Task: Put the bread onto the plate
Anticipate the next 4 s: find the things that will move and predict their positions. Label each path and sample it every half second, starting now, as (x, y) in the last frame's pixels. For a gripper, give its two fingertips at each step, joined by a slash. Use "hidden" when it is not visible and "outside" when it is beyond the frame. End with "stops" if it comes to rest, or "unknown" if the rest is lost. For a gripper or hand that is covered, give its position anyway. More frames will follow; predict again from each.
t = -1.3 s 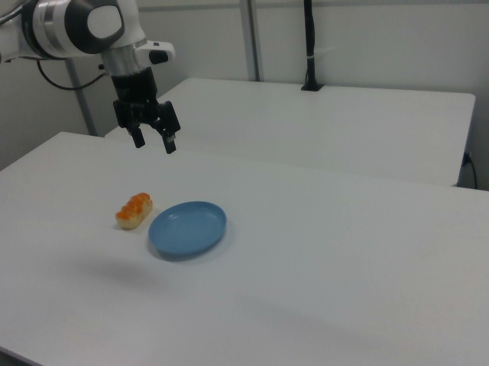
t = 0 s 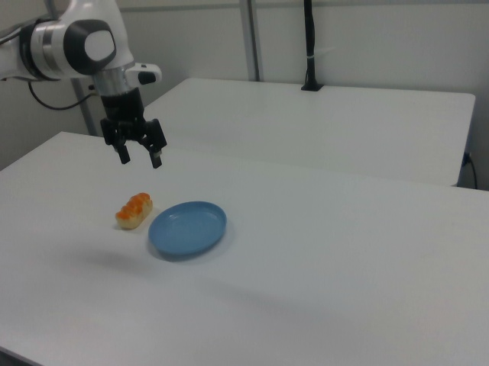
bread roll: (134, 211) (134, 211) (134, 211) (132, 211) (147, 211) (164, 211) (182, 211) (186, 217) (188, 224)
gripper: (157, 166)/(129, 162) (144, 188)/(116, 184) (136, 206)/(111, 201) (139, 213)/(120, 209) (133, 206)/(126, 205) (147, 197)/(140, 196) (187, 212)/(177, 209) (199, 228)/(172, 223) (194, 191)/(166, 186)

